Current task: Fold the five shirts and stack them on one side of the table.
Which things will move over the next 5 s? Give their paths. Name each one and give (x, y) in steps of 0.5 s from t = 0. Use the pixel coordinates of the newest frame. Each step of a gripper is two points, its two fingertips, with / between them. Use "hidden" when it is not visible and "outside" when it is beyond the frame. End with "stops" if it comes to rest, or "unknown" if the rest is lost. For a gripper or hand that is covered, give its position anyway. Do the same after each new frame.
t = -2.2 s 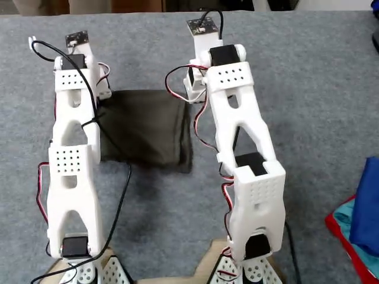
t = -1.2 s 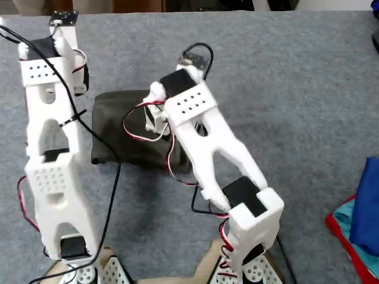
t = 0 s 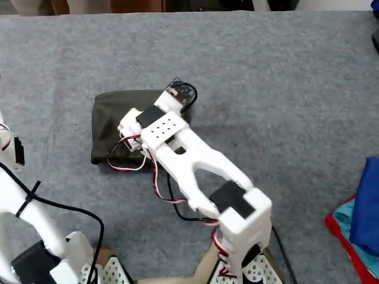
folded dark olive shirt: (143, 129) (143, 129) (143, 125) (158, 116) (203, 110) (263, 113) (322, 134) (368, 144) (373, 163) (375, 180) (377, 189)
left gripper: (12, 163)/(3, 165) (12, 163)/(3, 165) (10, 164)/(2, 167) (9, 167)/(2, 169) (8, 170)/(1, 172) (7, 173)/(1, 176) (12, 175)/(4, 179) (49, 186)/(41, 188) (60, 186)/(54, 186) stops
right gripper: (162, 162)/(140, 140) (155, 150)/(146, 141) (157, 141)/(153, 136) (179, 123)/(176, 119) (230, 109)/(228, 105) (294, 106)/(292, 101) (358, 120)/(357, 115) outside outside outside outside

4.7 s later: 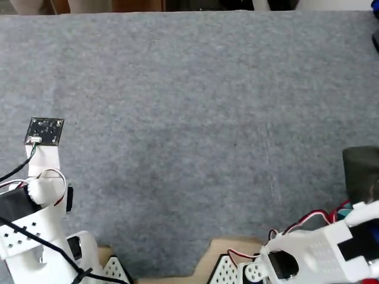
folded dark olive shirt: (375, 186) (377, 191) (378, 195) (378, 199) (378, 209) (378, 217) (377, 221) stops
left gripper: (60, 186)/(54, 186) (60, 186)/(54, 186) (60, 186)/(54, 186) (60, 186)/(54, 186) (60, 186)/(54, 186) (60, 186)/(54, 186) (60, 186)/(54, 186) (60, 186)/(54, 186) (56, 177)/(49, 178) (61, 179)/(55, 181) (67, 186)/(61, 188)
right gripper: outside outside outside outside outside outside outside outside (333, 109)/(326, 106) (312, 119)/(305, 117) (283, 153)/(277, 153)

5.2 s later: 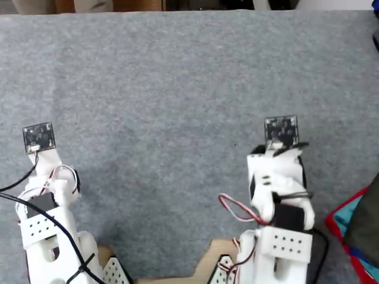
left gripper: (68, 188)/(62, 190) (71, 192)/(65, 194) (75, 196)/(69, 199) (78, 200)/(72, 203) stops
right gripper: (273, 172)/(267, 172) (269, 178)/(264, 178) (265, 185)/(260, 185) (262, 192)/(256, 192) stops

